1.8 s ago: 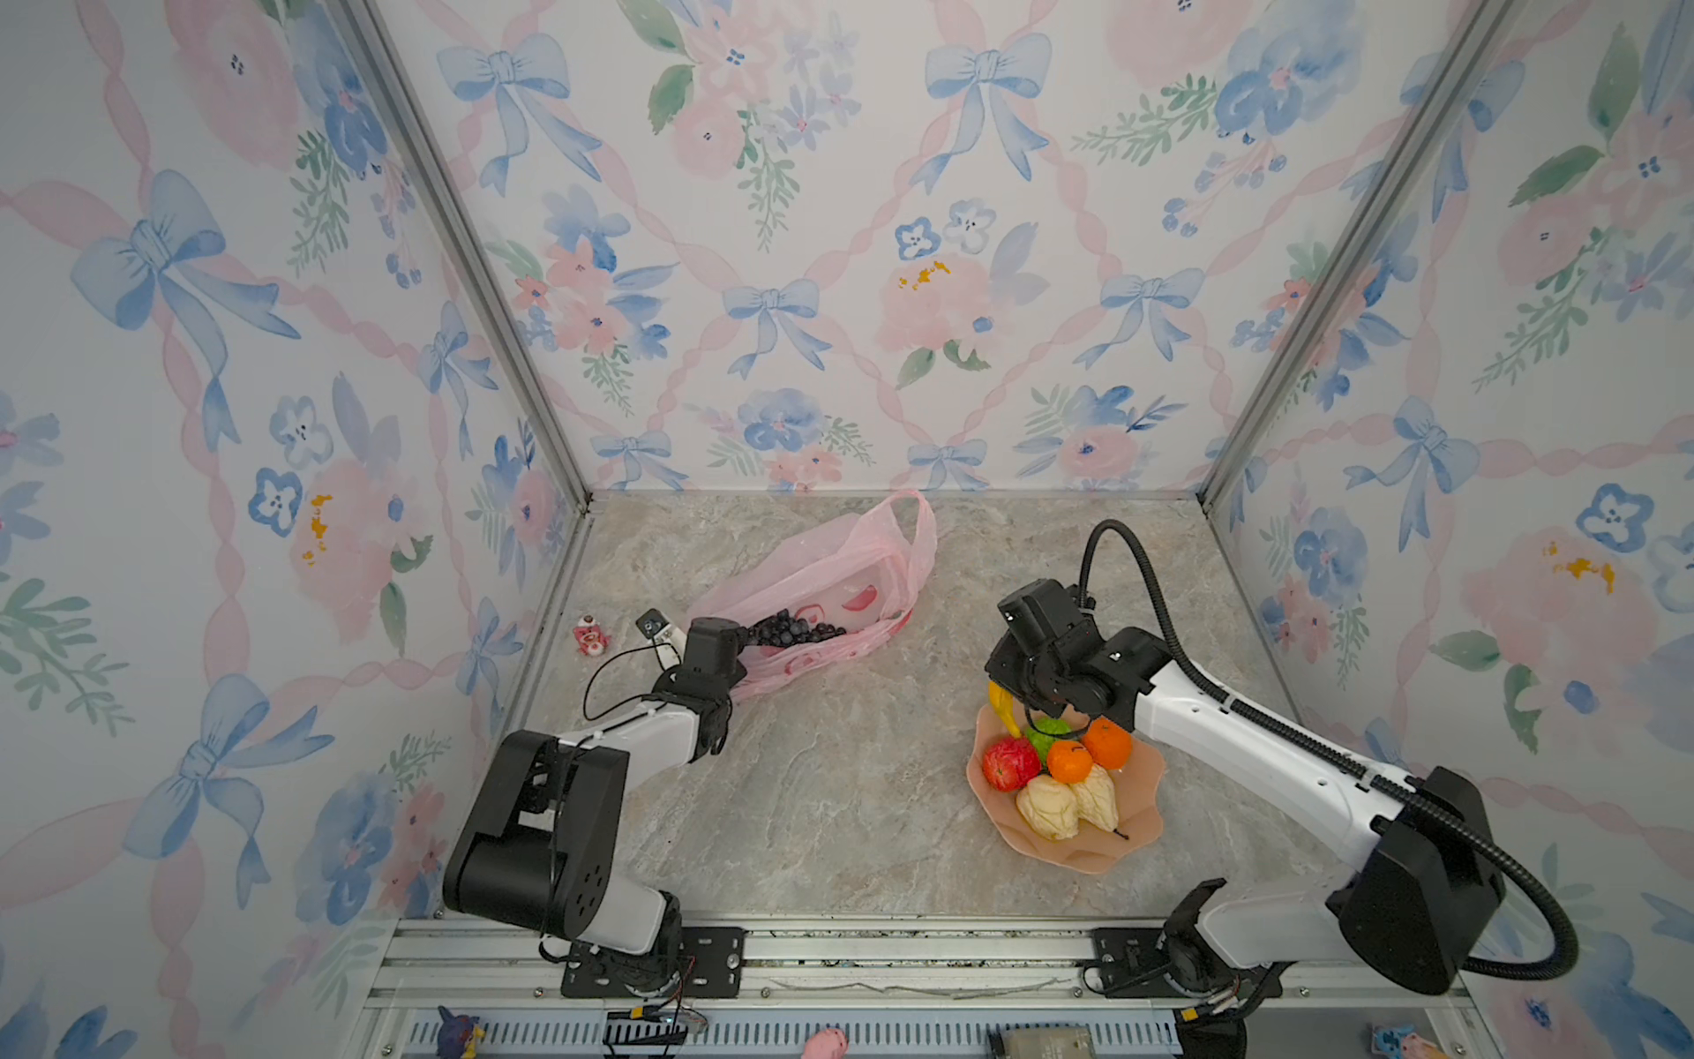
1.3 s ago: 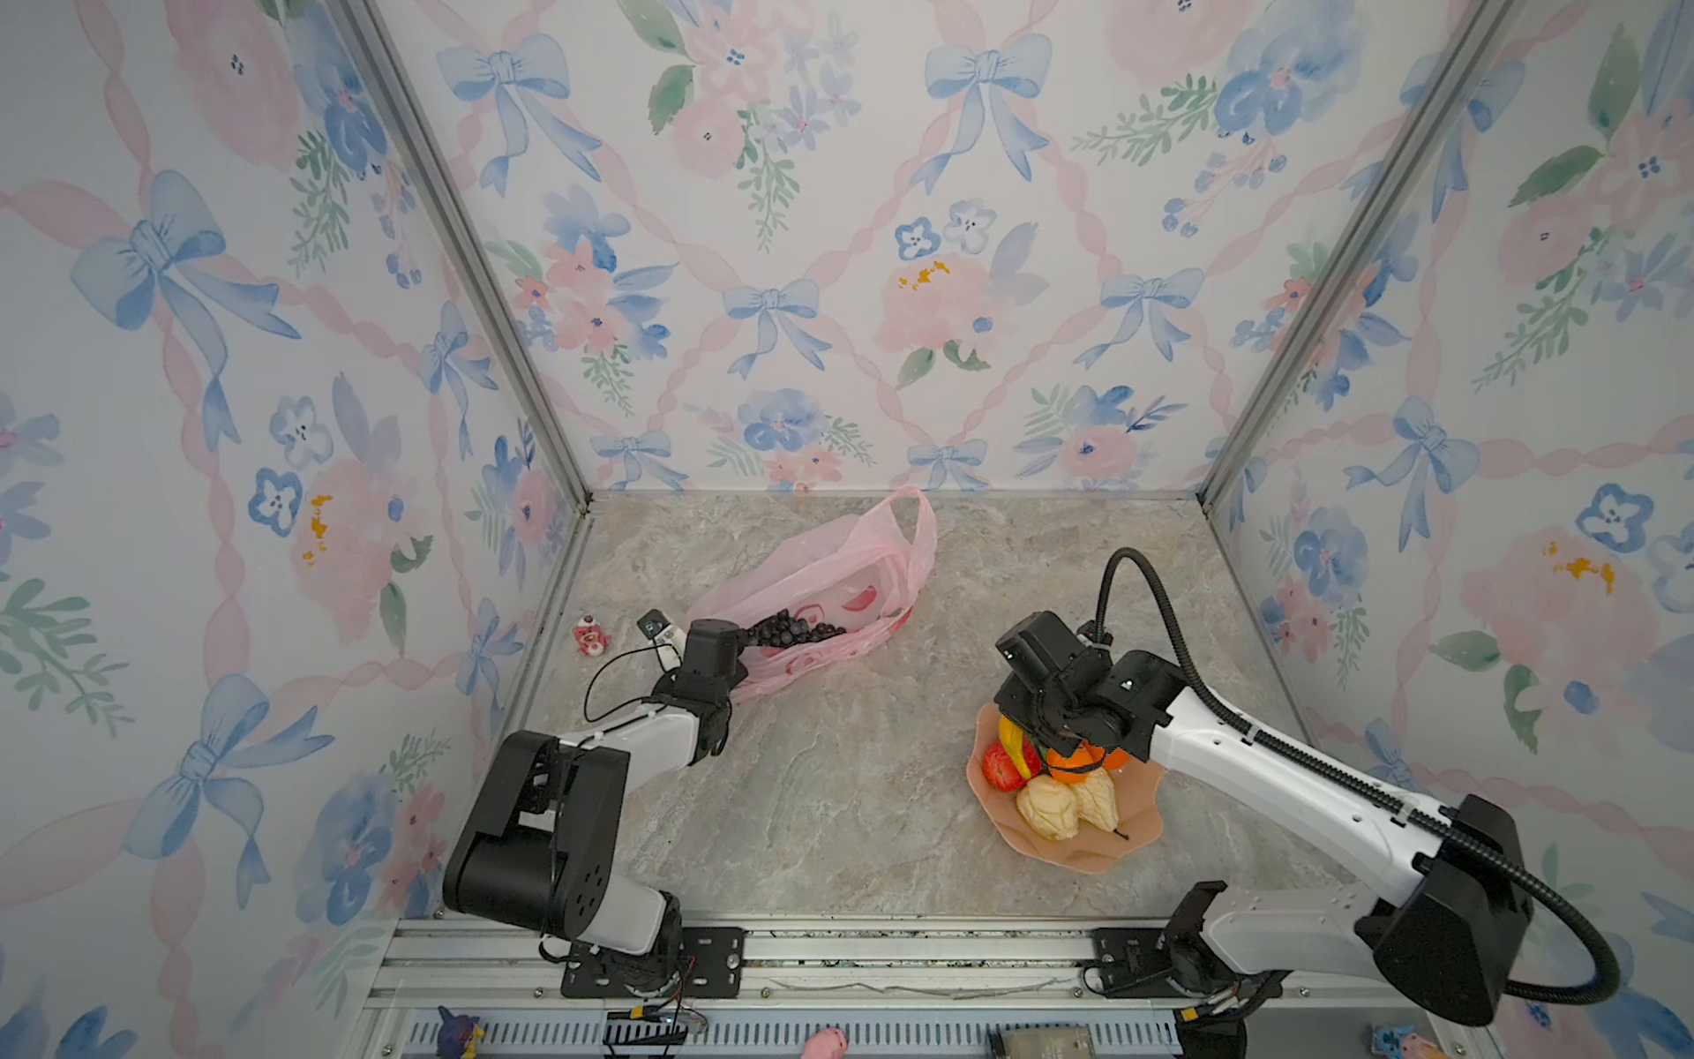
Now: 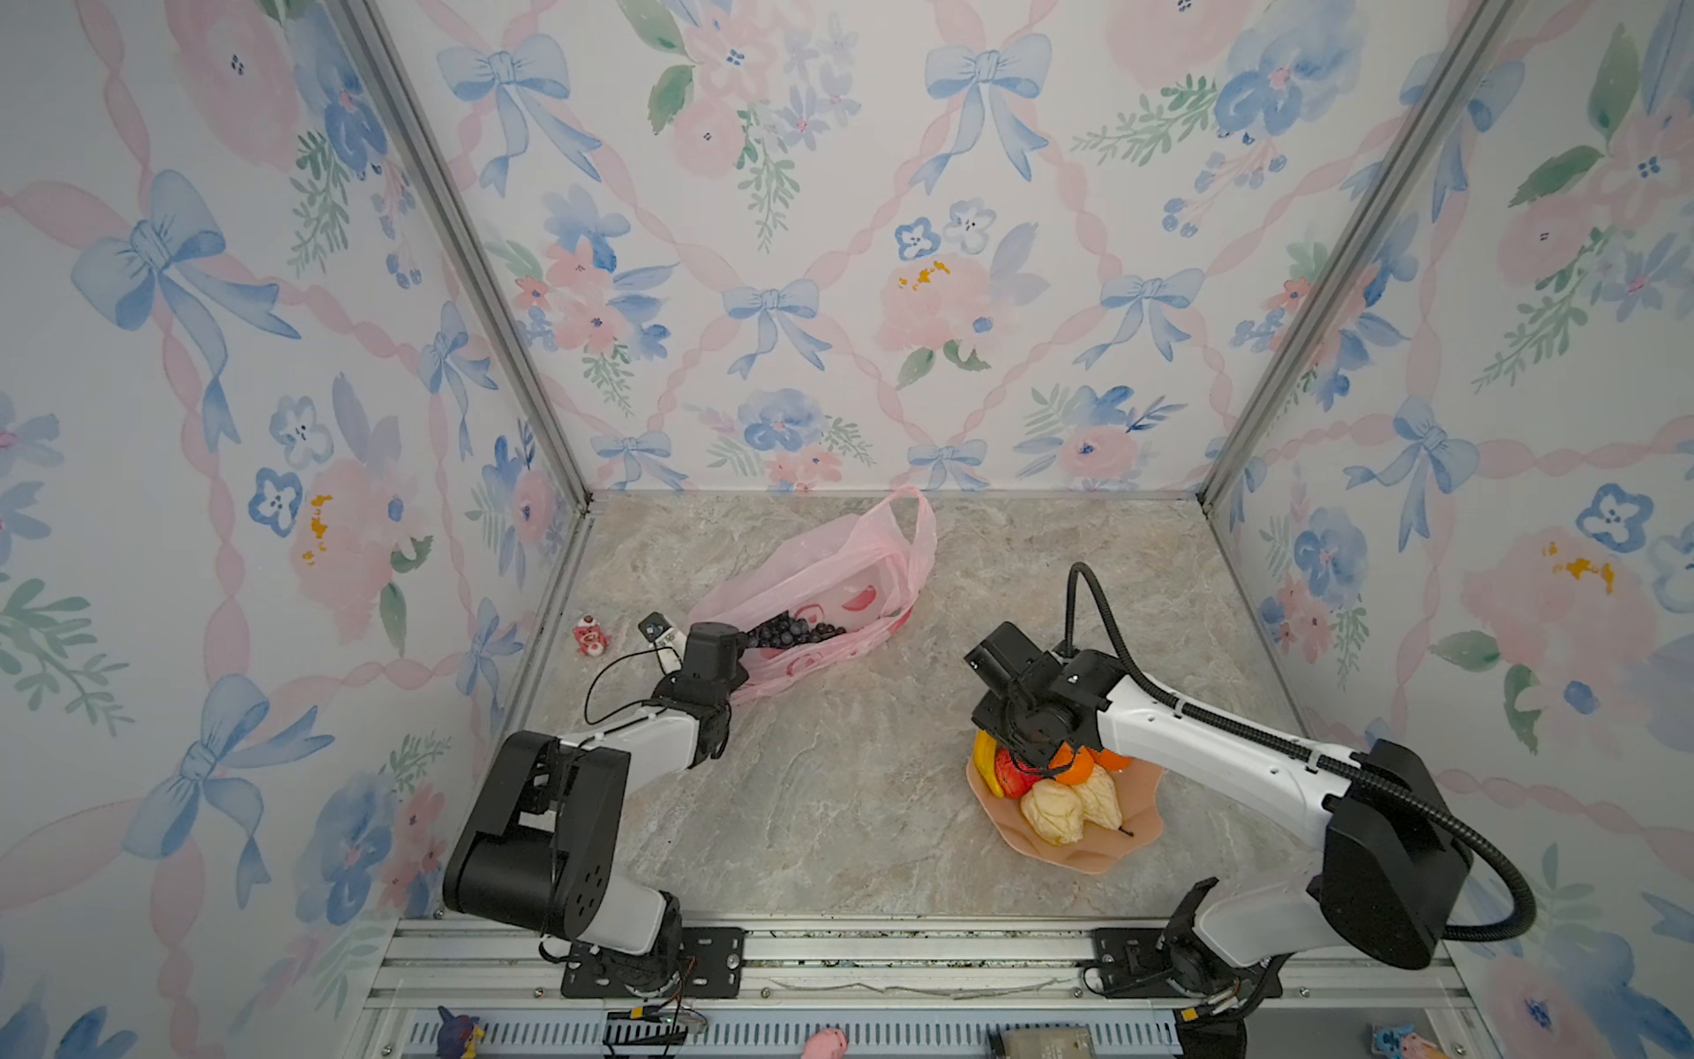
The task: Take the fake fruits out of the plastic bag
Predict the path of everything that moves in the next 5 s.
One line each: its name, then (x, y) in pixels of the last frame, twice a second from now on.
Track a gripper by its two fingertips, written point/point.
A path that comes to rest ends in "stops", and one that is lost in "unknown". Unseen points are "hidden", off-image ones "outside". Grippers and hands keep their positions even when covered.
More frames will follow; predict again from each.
pink plastic bag: (826, 593) (826, 590) (860, 572) (879, 577) (883, 601) stops
dark grape bunch: (791, 630) (789, 630) (843, 619) (866, 625) (861, 646) (851, 648) (842, 634) stops
robot's left gripper: (705, 663)/(706, 662) (714, 662)/(715, 661) (813, 643)/(814, 642) (821, 681)/(822, 681) (788, 684)/(790, 684) (790, 672)/(791, 672) (789, 669)/(790, 669) (792, 658)/(793, 657) stops
robot's right gripper: (987, 717)/(1014, 740) (994, 698)/(1031, 723) (927, 627)/(967, 638) (851, 631)/(878, 632) (844, 664)/(870, 661) (817, 659)/(846, 650) (804, 633)/(839, 613) (826, 655)/(863, 630) (817, 630)/(851, 611) (827, 655)/(861, 635) (804, 627)/(845, 604)

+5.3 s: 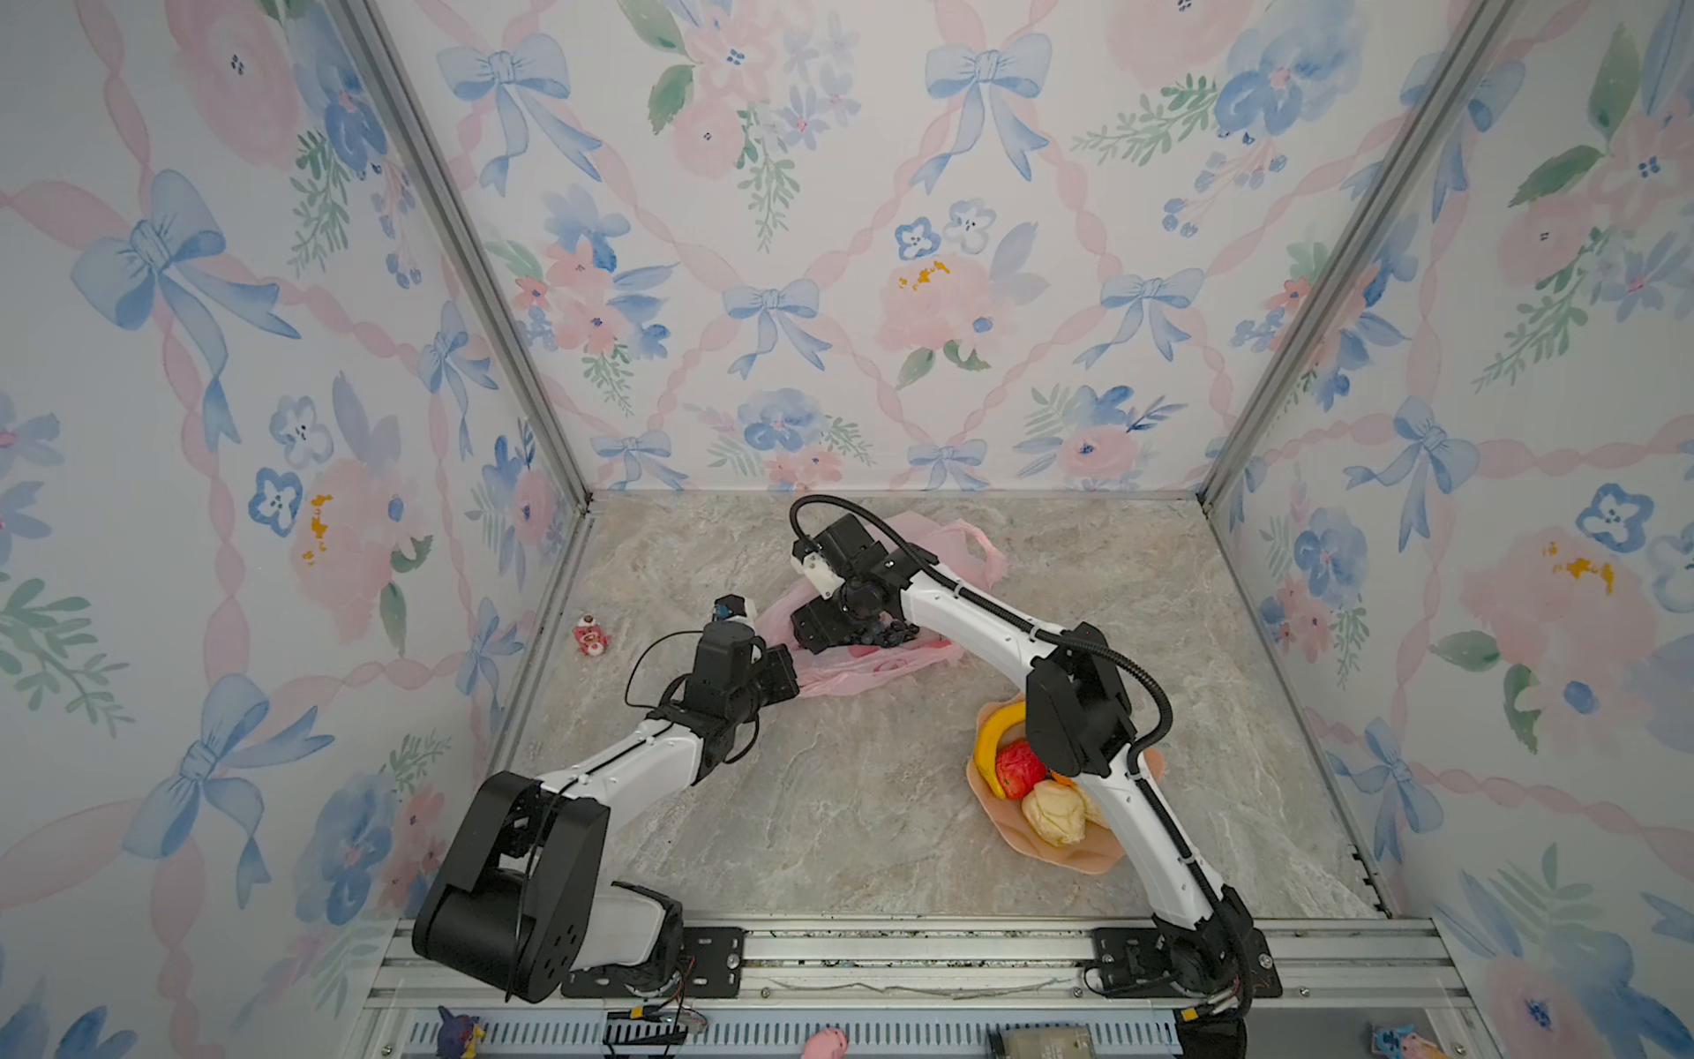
pink plastic bag: (879, 609) (879, 620) (878, 632) (884, 631) (877, 633) (839, 635) (827, 635) (828, 627) (839, 618) stops
dark grape bunch: (847, 633) (855, 646) (871, 656) (872, 650) (867, 643) (861, 641) (862, 615) (926, 624) (995, 687) (1024, 743) (1047, 775)
robot's left gripper: (791, 660)/(792, 659) (787, 674)/(788, 673) (784, 675)/(785, 675) (779, 655)/(780, 654) (754, 649)/(754, 649) (715, 652)/(716, 651) stops
robot's right gripper: (796, 638)/(839, 609) (806, 664)/(845, 626) (826, 661)/(847, 638) (824, 655)/(838, 641) (822, 645)/(836, 630) (822, 648)/(835, 633) (819, 612)/(834, 597) (887, 613)/(904, 597) (962, 691)/(981, 674) (981, 742)/(1000, 724) (1004, 763)/(1023, 744)

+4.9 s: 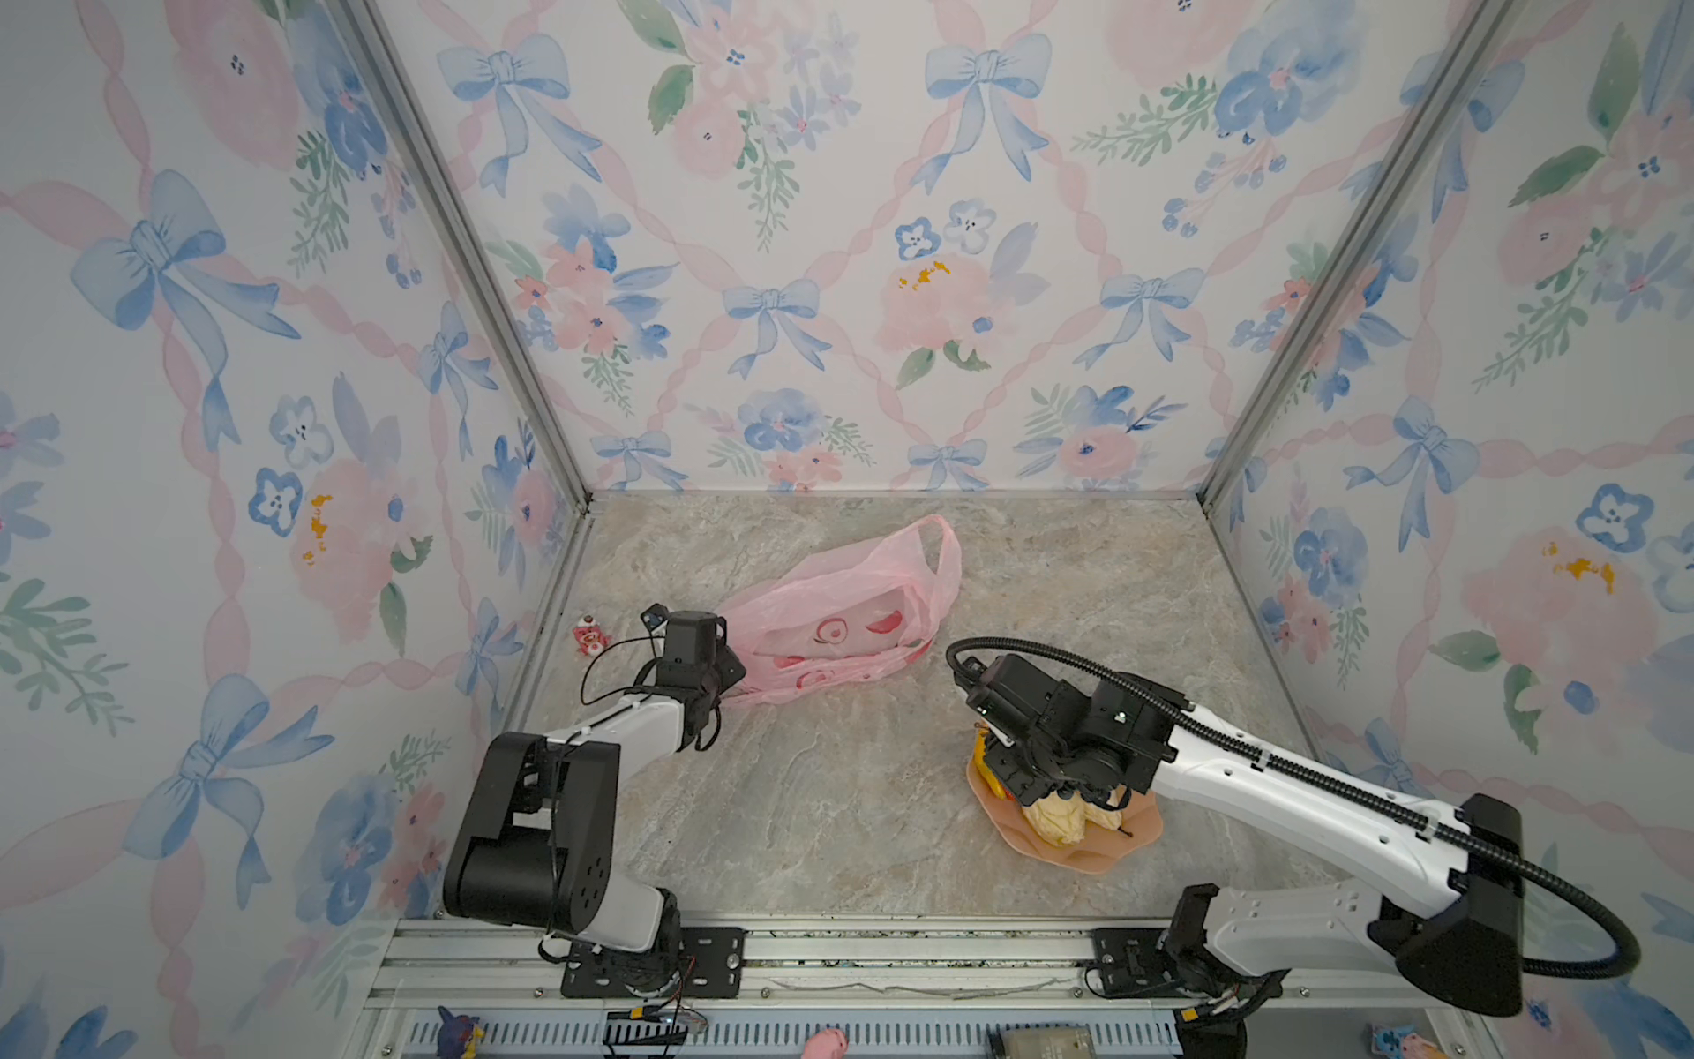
pink plastic bag: (842, 612) (842, 612) (842, 612) (842, 612) (842, 612) (842, 612) (881, 598) (912, 576) (936, 559) stops
dark grape bunch: (1046, 770) (1051, 792) (1053, 801) (1055, 810) stops
robot's left gripper: (716, 663)/(717, 663) (716, 663)/(717, 663) (716, 663)/(717, 663) (714, 663)/(716, 663) (713, 663)/(714, 662) (713, 663)/(714, 662) (756, 634)/(757, 633) (808, 556)/(809, 555) (793, 588)/(835, 570) (771, 619)/(813, 600) (761, 620)/(803, 600)
robot's right gripper: (999, 761)/(1019, 743) (1010, 781)/(1031, 760) (997, 787)/(1027, 759) (994, 804)/(1031, 769) (1000, 805)/(1038, 772) (996, 788)/(1042, 754) (1075, 710)/(1137, 716) (1147, 729)/(1205, 773) (1135, 757)/(1181, 804) (1132, 767)/(1160, 802) (1129, 771)/(1165, 811)

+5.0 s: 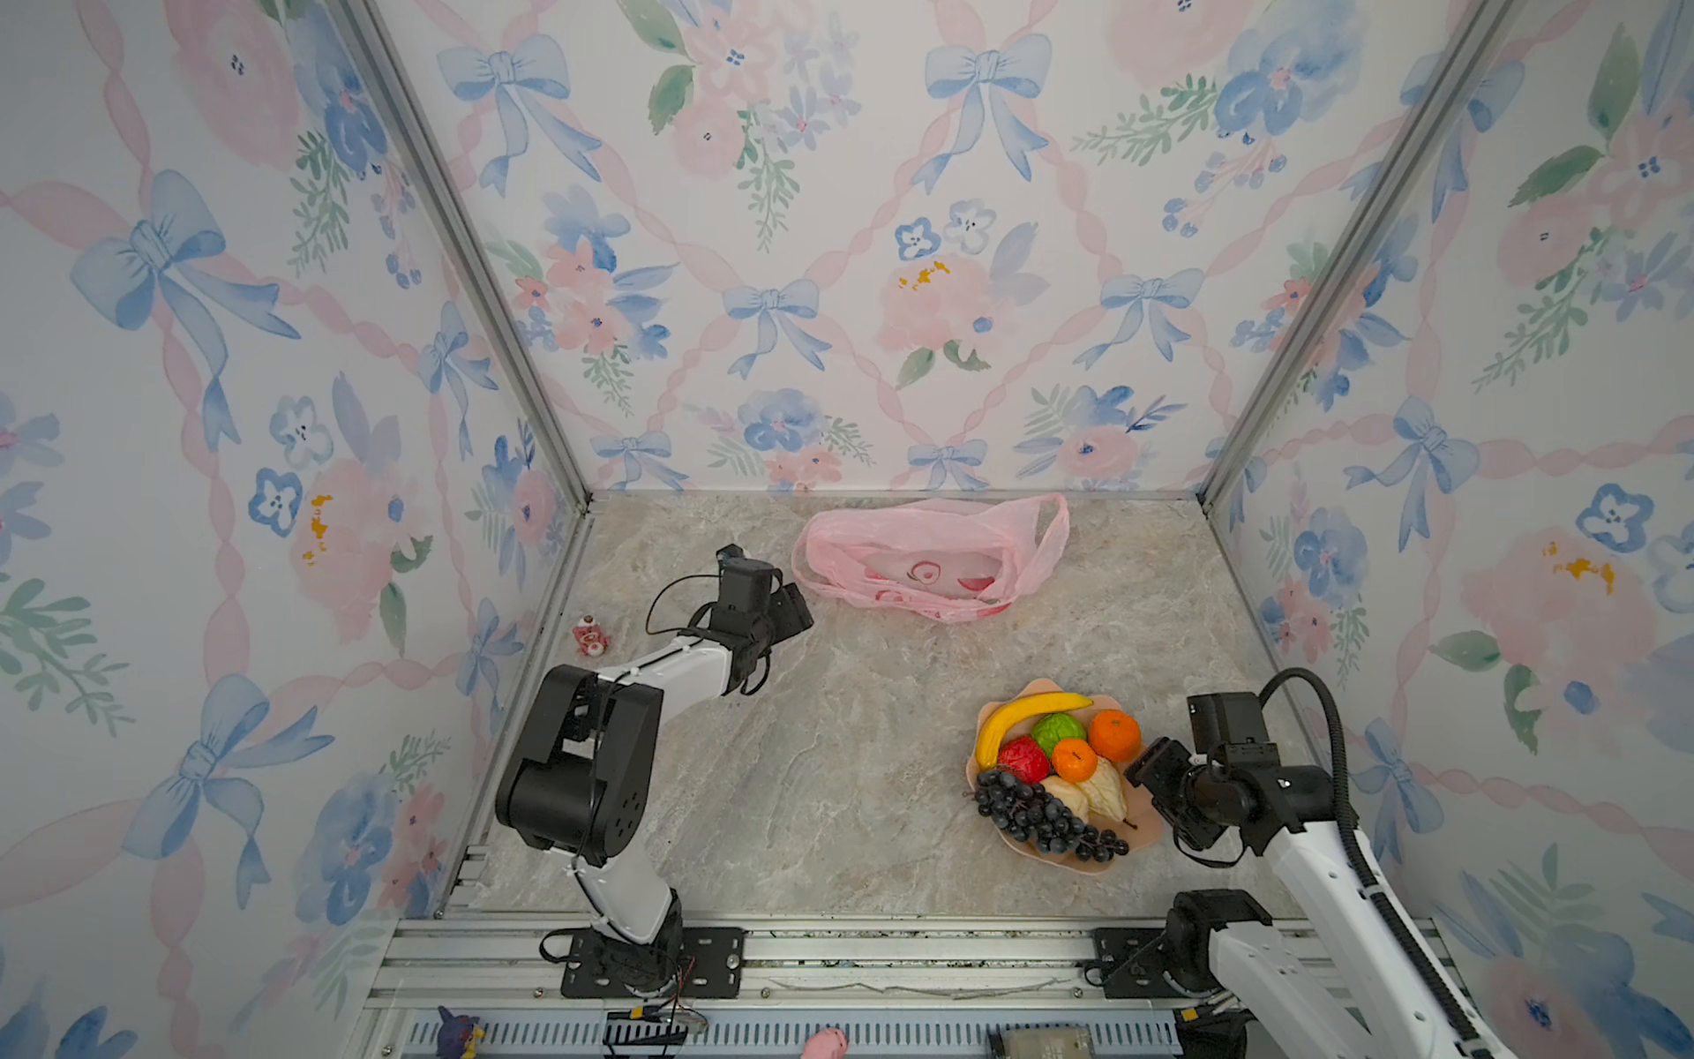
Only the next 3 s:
yellow banana: (1014, 723) (1003, 716) (971, 708) (919, 703) (881, 703) stops
dark grape bunch: (1051, 821) (1029, 814) (995, 806) (951, 798) (921, 795) stops
peach scalloped bowl: (1064, 781) (1046, 772) (1013, 762) (966, 749) (931, 745) stops
red apple: (1022, 760) (1006, 755) (974, 748) (926, 742) (891, 743) stops
green fruit: (1053, 736) (1042, 729) (1011, 722) (959, 712) (919, 708) (905, 707) (905, 707)
small orange: (1072, 760) (1057, 755) (1022, 746) (971, 733) (934, 729) stops
large orange: (1112, 733) (1096, 731) (1063, 722) (1010, 703) (966, 694) (950, 691) (950, 691)
pale pear: (1104, 792) (1086, 787) (1053, 778) (1005, 759) (970, 749) stops
cream lumpy fruit: (1064, 800) (1046, 795) (1013, 788) (968, 776) (935, 771) stops
robot's left gripper: (761, 620)/(803, 600) (756, 626)/(797, 605) (746, 632)/(787, 610) (728, 641)/(769, 617) (721, 642)/(762, 617) (699, 648)/(744, 624) (619, 673)/(685, 648)
robot's right gripper: (1129, 771)/(1165, 811) (1109, 772)/(1142, 806) (1071, 760)/(1102, 789) (1023, 738)/(1054, 763) (971, 719)/(1005, 742) (1014, 691)/(1074, 716) (1119, 624)/(1191, 638)

